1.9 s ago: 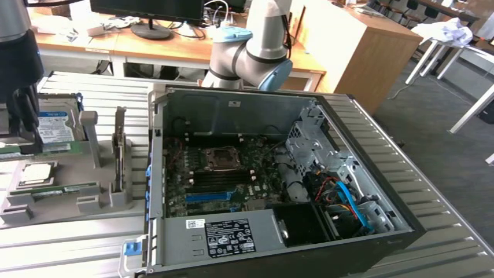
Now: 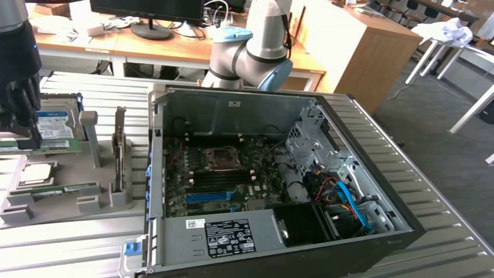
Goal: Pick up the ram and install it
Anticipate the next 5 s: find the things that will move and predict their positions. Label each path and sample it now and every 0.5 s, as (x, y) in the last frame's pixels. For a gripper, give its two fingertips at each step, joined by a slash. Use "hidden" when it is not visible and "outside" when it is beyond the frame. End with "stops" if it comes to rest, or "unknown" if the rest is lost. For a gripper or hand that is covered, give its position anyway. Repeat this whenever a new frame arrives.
green RAM stick: (25, 147) (25, 146) (24, 145) (23, 143) (22, 142) (21, 141) (20, 140) (19, 137) (17, 135) (16, 132) (15, 130)
gripper: (33, 146)/(33, 148) (34, 146)/(33, 147) (33, 144)/(32, 146) (33, 143)/(32, 145) (32, 142)/(31, 144) (32, 141)/(31, 142) (31, 139)/(30, 141) (30, 137)/(29, 139) (29, 135)/(28, 136) (28, 132)/(27, 133) (27, 129)/(26, 131)

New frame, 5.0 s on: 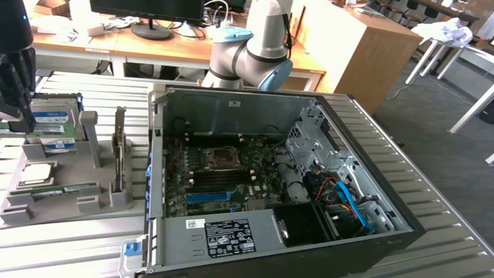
green RAM stick: (15, 130) (14, 128) (13, 126) (12, 124) (11, 122) (12, 121) (15, 122) (18, 122) (21, 122) (24, 122) (28, 122)
gripper: (27, 129)/(26, 131) (26, 127)/(25, 128) (24, 124)/(24, 126) (23, 122)/(23, 123) (23, 122)/(22, 123) (25, 122)/(24, 123) (29, 122)/(28, 123) (32, 122)/(31, 123) (35, 122)/(34, 123) (38, 122)/(37, 123) (41, 122)/(41, 124)

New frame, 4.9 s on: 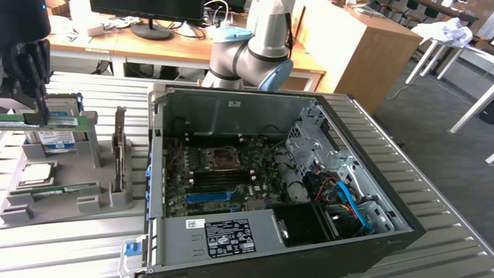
green RAM stick: (27, 122) (30, 122) (34, 122) (37, 123) (41, 123) (44, 123) (47, 123) (51, 123) (54, 123) (57, 123) (60, 123)
gripper: (41, 122)/(40, 124) (44, 122)/(43, 124) (48, 122)/(47, 124) (51, 122)/(50, 124) (54, 122)/(53, 124) (57, 122)/(56, 124) (60, 122)/(59, 124) (63, 122)/(62, 124) (65, 122)/(65, 124) (68, 122)/(68, 124) (72, 123)/(71, 124)

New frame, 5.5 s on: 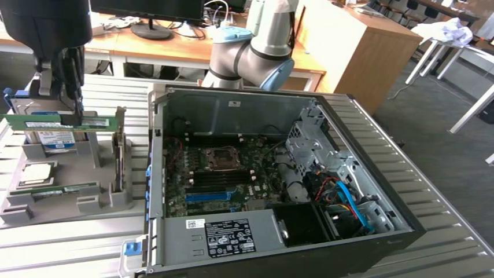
green RAM stick: (63, 123) (66, 123) (69, 123) (73, 123) (76, 124) (79, 124) (83, 124) (86, 124) (89, 124) (92, 124) (95, 124)
gripper: (74, 123)/(74, 124) (78, 123)/(77, 124) (81, 123)/(80, 124) (84, 123)/(84, 124) (87, 123)/(87, 124) (90, 123)/(90, 124) (93, 123)/(93, 124) (97, 123)/(96, 125) (100, 123)/(99, 125) (103, 123)/(102, 125) (105, 123)/(105, 125)

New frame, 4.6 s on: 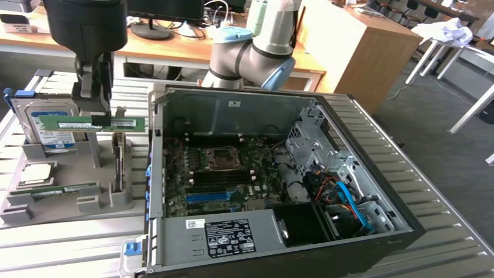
green RAM stick: (93, 124) (95, 124) (98, 124) (101, 124) (103, 124) (105, 124) (108, 124) (111, 124) (113, 124) (116, 124) (119, 124)
gripper: (103, 123)/(103, 125) (106, 123)/(105, 125) (108, 123)/(108, 125) (111, 123)/(110, 125) (113, 123)/(113, 125) (115, 123)/(115, 125) (118, 123)/(118, 125) (120, 123)/(120, 125) (123, 124)/(123, 125) (126, 124)/(125, 125) (128, 124)/(128, 125)

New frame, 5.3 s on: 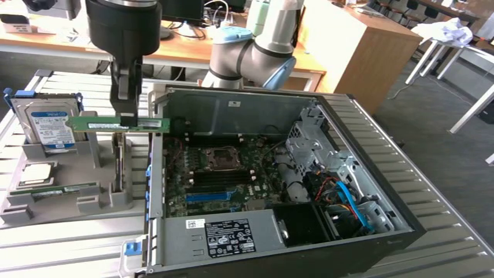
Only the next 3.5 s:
green RAM stick: (120, 124) (123, 124) (126, 124) (129, 124) (132, 125) (136, 125) (140, 125) (144, 125)
gripper: (130, 124)/(130, 125) (133, 124)/(133, 125) (135, 124)/(135, 125) (138, 124)/(138, 125) (141, 124)/(141, 125) (145, 124)/(144, 125) (149, 124)/(149, 125) (153, 124)/(153, 126)

